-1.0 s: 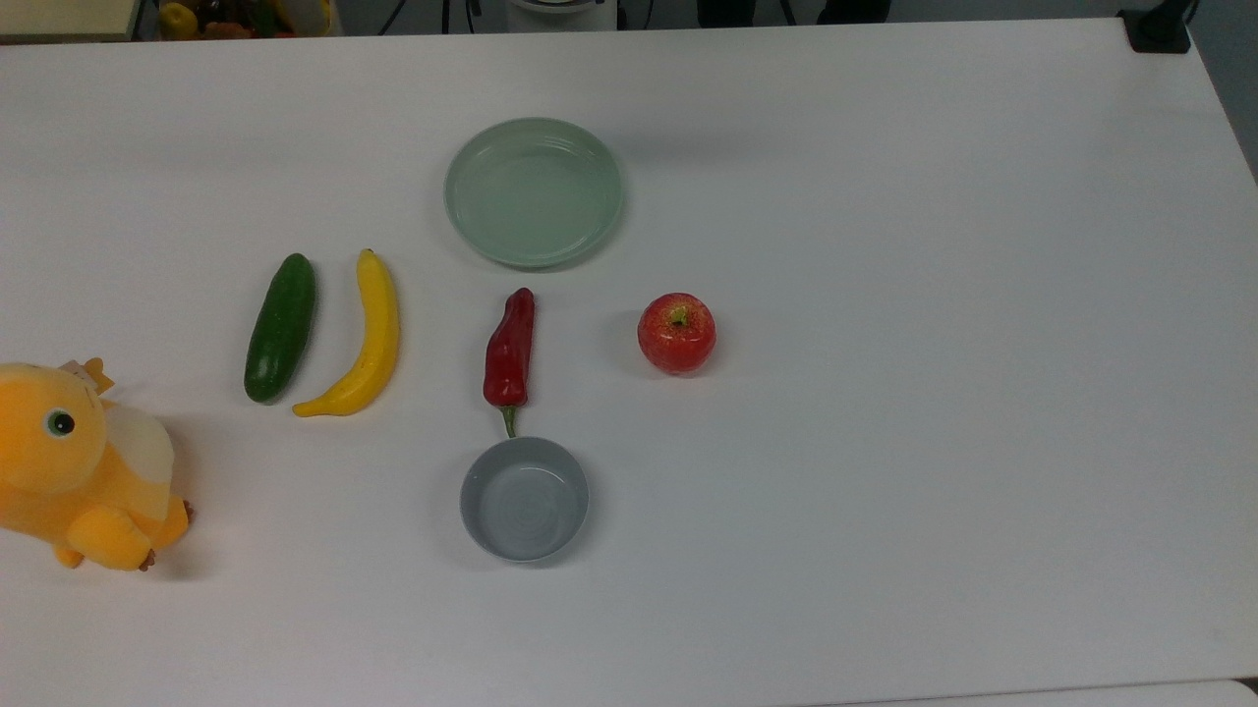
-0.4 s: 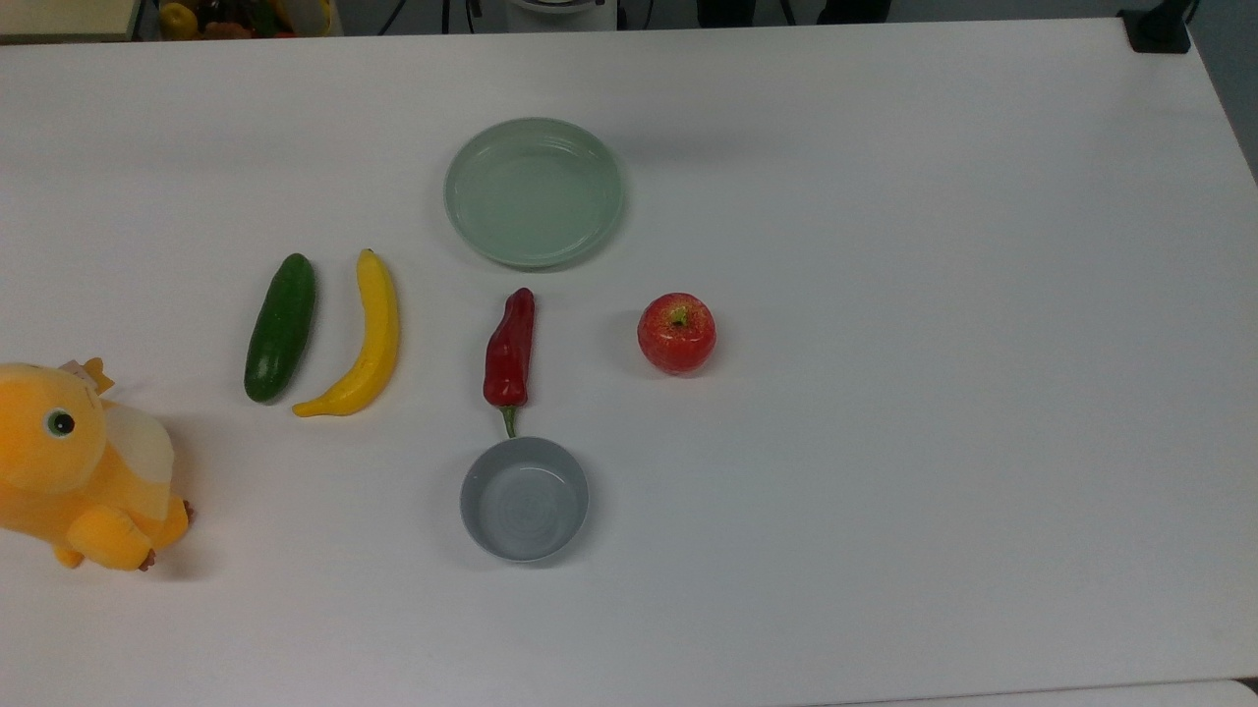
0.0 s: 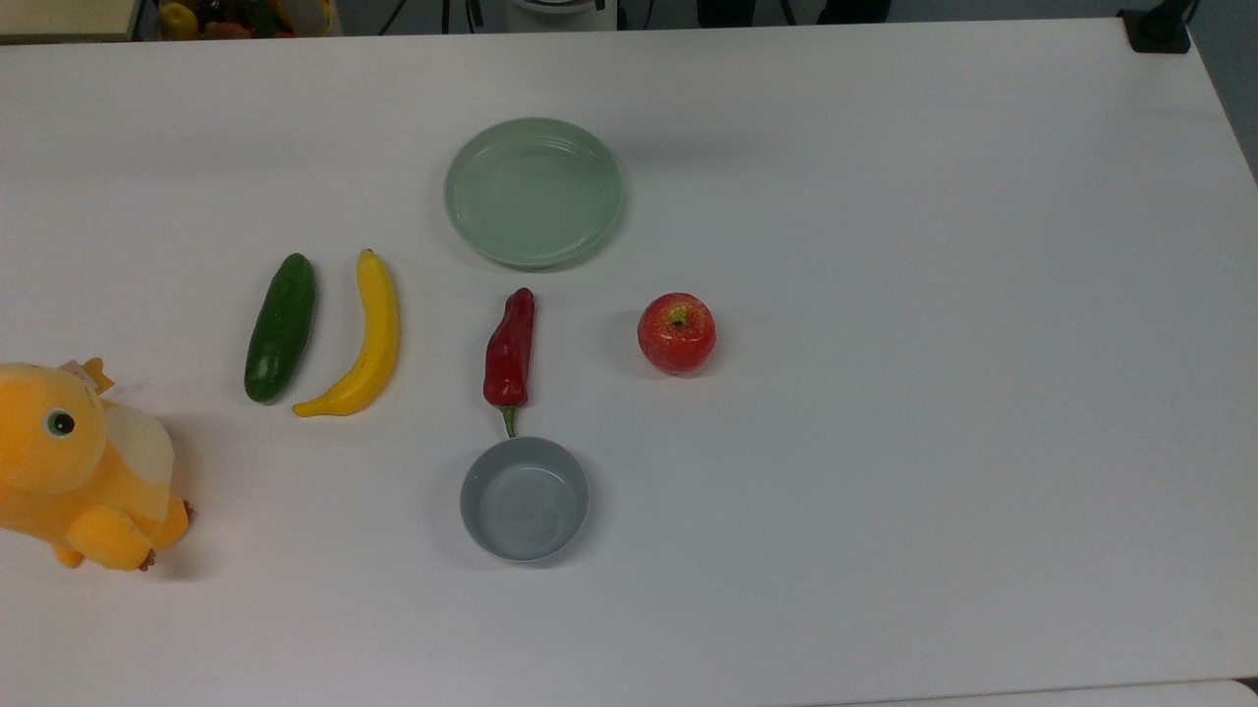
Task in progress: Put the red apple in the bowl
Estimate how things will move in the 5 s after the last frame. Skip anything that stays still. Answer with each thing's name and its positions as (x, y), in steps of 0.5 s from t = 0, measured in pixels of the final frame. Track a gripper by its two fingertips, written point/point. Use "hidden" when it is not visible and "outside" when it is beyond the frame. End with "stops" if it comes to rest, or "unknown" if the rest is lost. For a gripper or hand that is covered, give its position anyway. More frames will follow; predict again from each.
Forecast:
red apple: (676, 334) (676, 334) (676, 334) (676, 334) (676, 334) (676, 336) (681, 336) (663, 329) (594, 357) (527, 432) (527, 485)
gripper: (480, 24)/(589, 9) (557, 146)/(659, 123) (628, 264)/(723, 244) (646, 316)/(731, 297) (639, 331)/(721, 311) (642, 335)/(712, 318) (651, 335)/(715, 318) (633, 333)/(702, 318) (549, 342)/(631, 334) (472, 442)/(555, 440) (489, 480)/(567, 477)

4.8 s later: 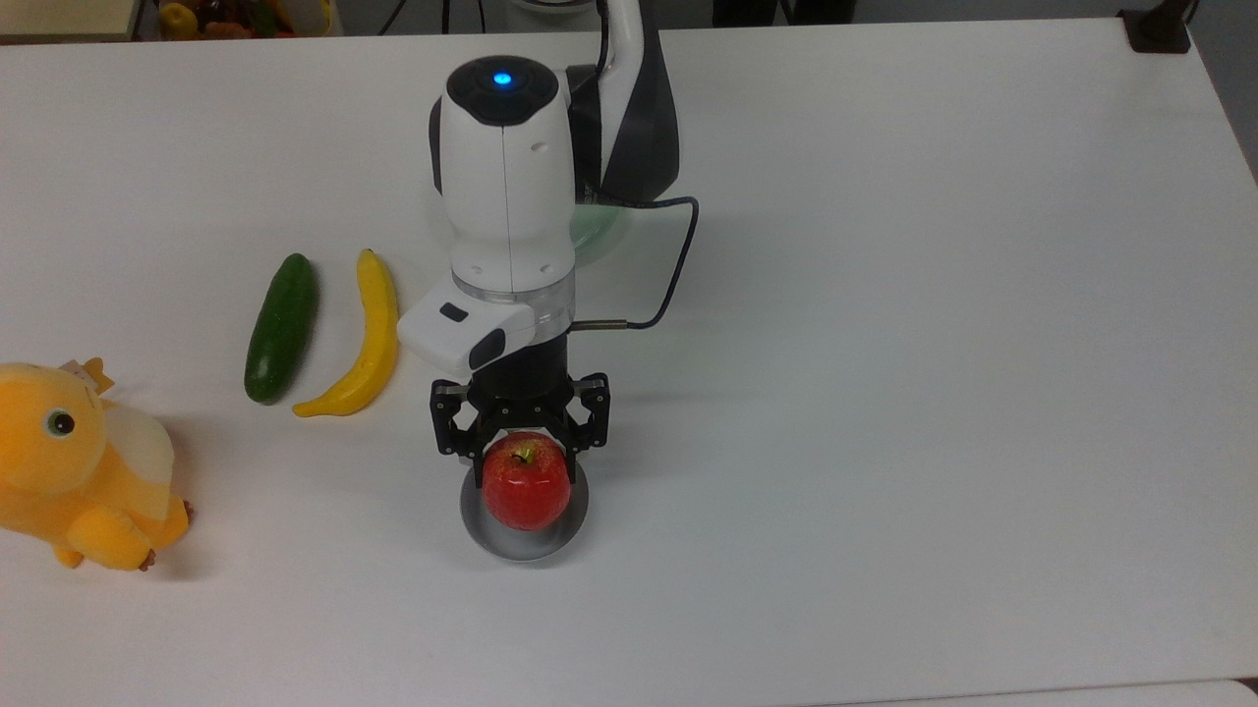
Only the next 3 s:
gripper: (485, 477)/(564, 474) (493, 483)/(569, 480) (490, 484)/(573, 481) (486, 482)/(578, 478) (455, 428)/(560, 426) (415, 117)/(533, 115) (466, 10)/(577, 3)

